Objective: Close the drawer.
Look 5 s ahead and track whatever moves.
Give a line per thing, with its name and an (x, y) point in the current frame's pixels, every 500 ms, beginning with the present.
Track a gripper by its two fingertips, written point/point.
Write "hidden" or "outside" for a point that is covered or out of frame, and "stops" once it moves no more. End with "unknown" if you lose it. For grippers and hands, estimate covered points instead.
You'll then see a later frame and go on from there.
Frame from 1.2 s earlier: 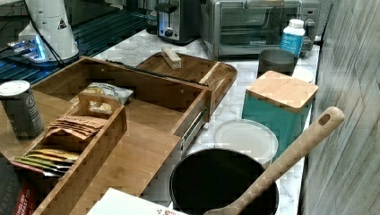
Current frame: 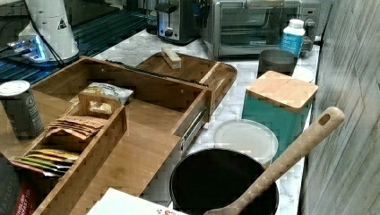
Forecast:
wooden drawer with black handle: (124, 103) (124, 103) (124, 103) (124, 103) (123, 104) (122, 105) (115, 112) (99, 126) (89, 135) (81, 144) (76, 148)
robot gripper: (198, 26)/(201, 27) (197, 39)/(201, 40) (193, 55)/(197, 56) (185, 73)/(189, 74) (176, 78)/(180, 79) (166, 79)/(170, 80) (155, 85)/(160, 87) (144, 98)/(149, 100) (136, 107)/(141, 109) (129, 115)/(134, 117) (125, 119)/(130, 121)

